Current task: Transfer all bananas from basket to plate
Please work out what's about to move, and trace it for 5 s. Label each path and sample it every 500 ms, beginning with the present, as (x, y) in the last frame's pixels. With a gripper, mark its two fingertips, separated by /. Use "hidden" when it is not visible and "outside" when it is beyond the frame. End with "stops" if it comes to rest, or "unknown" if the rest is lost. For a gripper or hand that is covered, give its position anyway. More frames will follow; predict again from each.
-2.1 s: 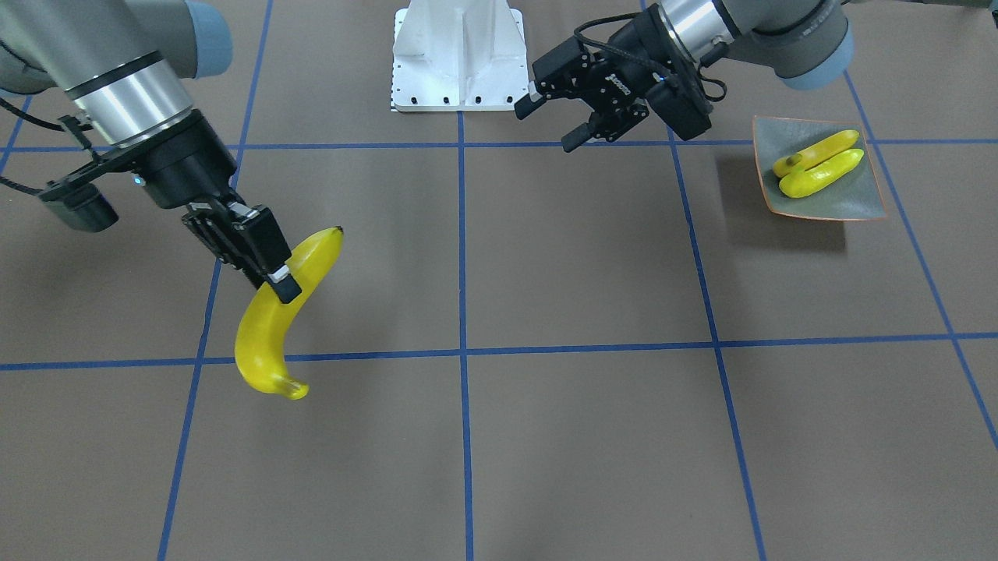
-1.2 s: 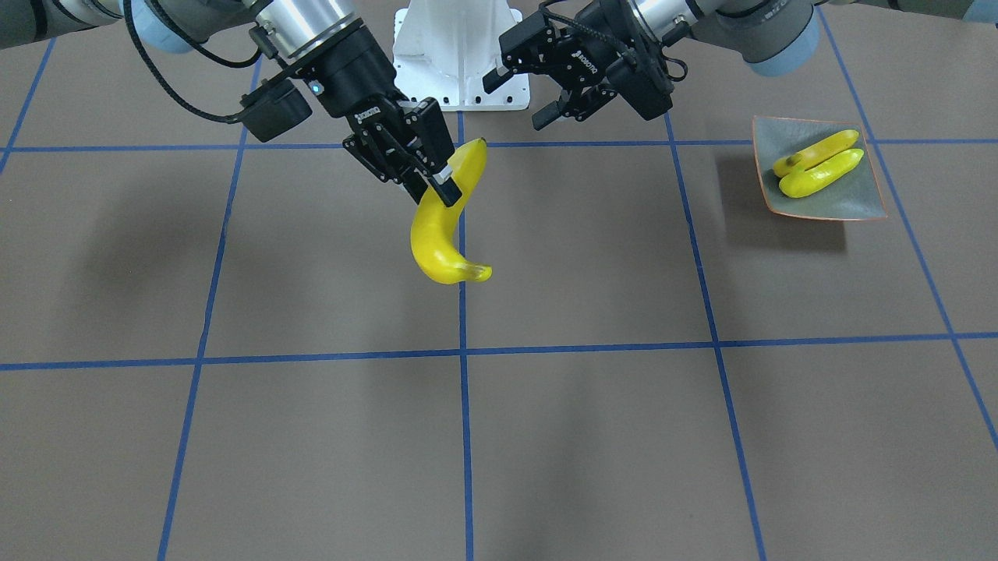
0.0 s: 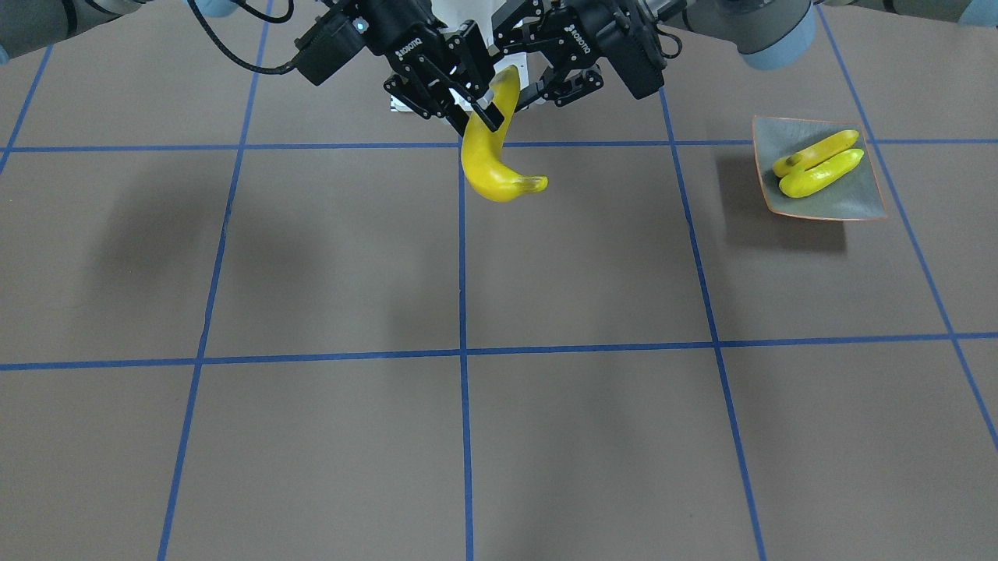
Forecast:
curved yellow banana: (491, 143) (491, 143) (517, 144) (547, 145) (635, 134) (705, 132) (772, 131) (788, 138) (802, 146) (809, 150) (809, 150)
robot's left gripper: (516, 107)/(478, 68) (501, 101)/(484, 83) (505, 103)/(488, 85) (554, 112)/(538, 95) (653, 115)/(638, 99) (741, 106)/(727, 91) (795, 128)/(783, 114) (827, 135)/(815, 122) (846, 145)/(823, 119) (858, 146)/(830, 103) (862, 154)/(834, 106)
robot's right gripper: (501, 128)/(478, 138) (501, 126)/(478, 136) (510, 86)/(457, 120) (435, 126)/(381, 155) (286, 212)/(230, 227) (135, 256)/(74, 267) outside outside outside outside outside

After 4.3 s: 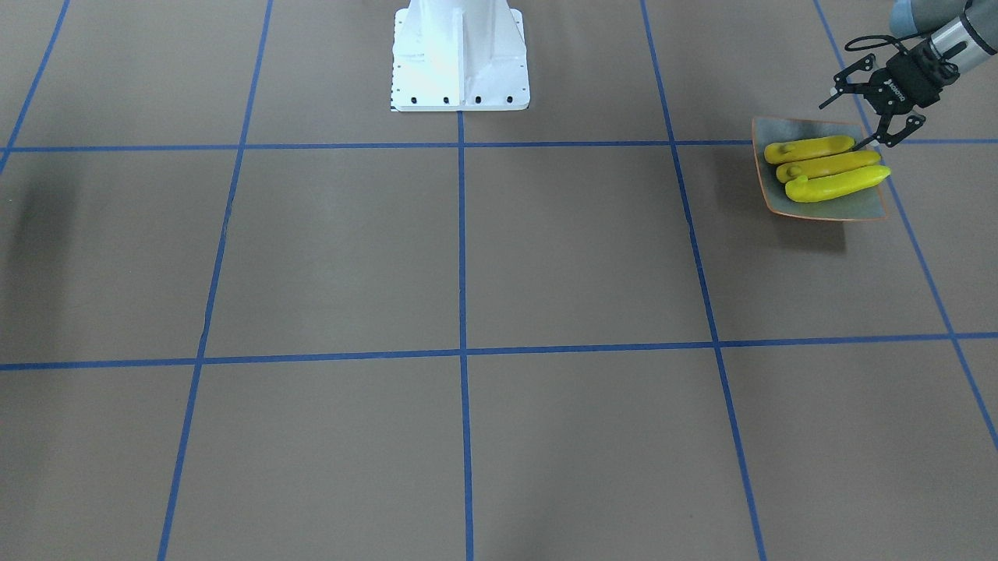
robot's left gripper: (853, 148)/(823, 110) (864, 148)/(837, 102) (858, 160)/(829, 110) (853, 171)/(824, 118) (852, 174)/(822, 121) (852, 175)/(822, 122) (854, 181)/(823, 129) (858, 216)/(819, 168) (811, 239)/(773, 194) (699, 205)/(661, 169) (604, 145)/(562, 99)
robot's right gripper: outside outside outside outside outside outside outside outside outside outside (98, 265)/(77, 264)

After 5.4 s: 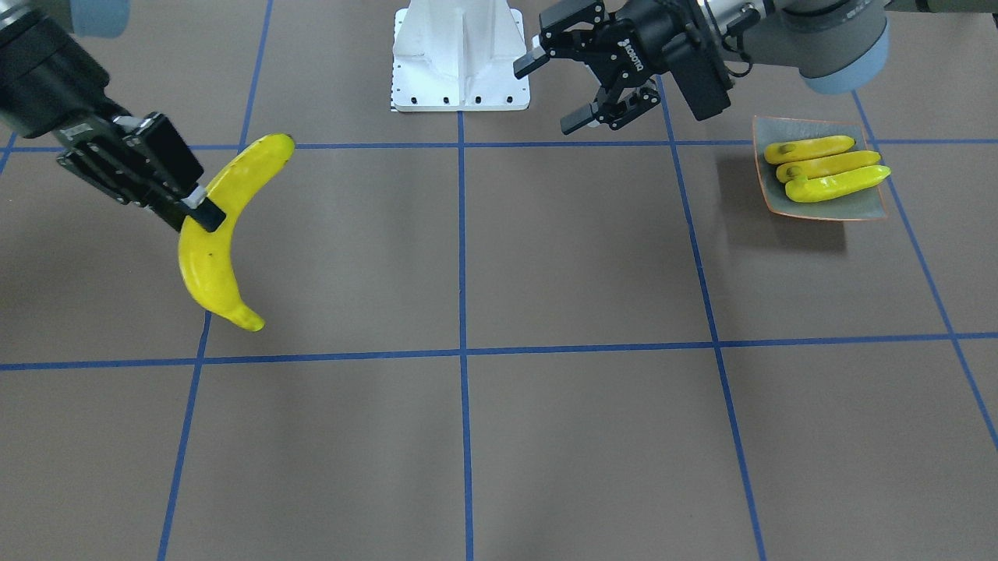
long yellow banana: (220, 231) (348, 187) (395, 161) (435, 138) (457, 124) (457, 122) (457, 120) (518, 127) (582, 134) (685, 140) (800, 146)
robot's left gripper: (560, 126)/(517, 75) (523, 102)/(479, 44) (517, 97)/(473, 39) (513, 94)/(470, 35) (489, 91)/(449, 33) (466, 67)/(450, 43) (468, 64)/(453, 40) (484, 75)/(469, 54) (573, 89)/(559, 71) (691, 97)/(678, 82) (788, 110)/(775, 99)
robot's right gripper: (220, 225)/(196, 228) (354, 180)/(327, 187) (425, 132)/(398, 143) (457, 117)/(429, 129) (465, 109)/(437, 122) (462, 112)/(435, 125) (466, 106)/(418, 130) (449, 71)/(386, 109) (308, 131)/(247, 159) (121, 216)/(57, 233) outside

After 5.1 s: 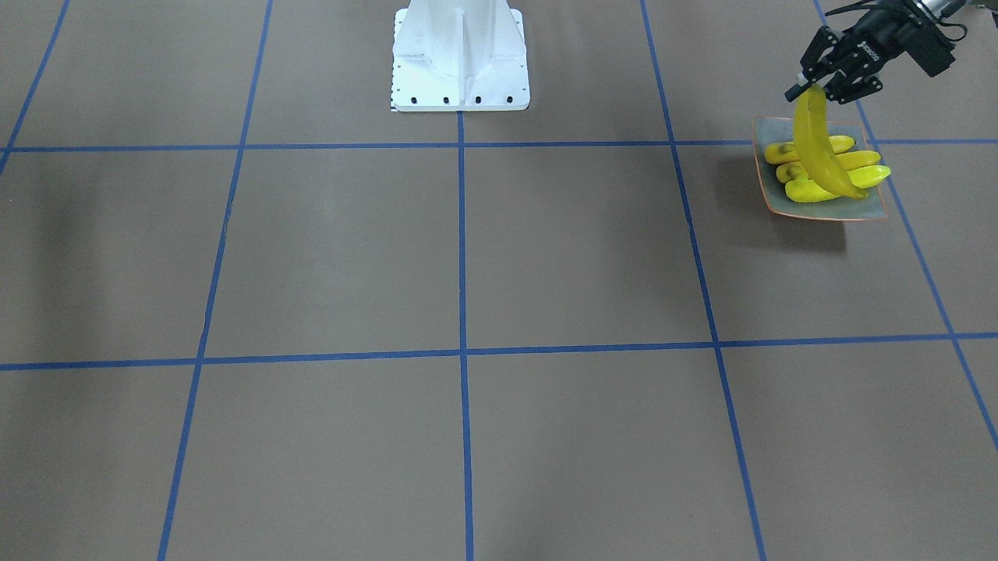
long yellow banana: (819, 146) (827, 157) (835, 168) stops
robot's left gripper: (799, 112)/(786, 101) (836, 125)/(824, 116) (833, 131)/(821, 123) (840, 135)/(817, 118) (853, 128)/(821, 100) (898, 146)/(859, 118) (980, 188)/(925, 165) outside/(987, 161) outside outside outside

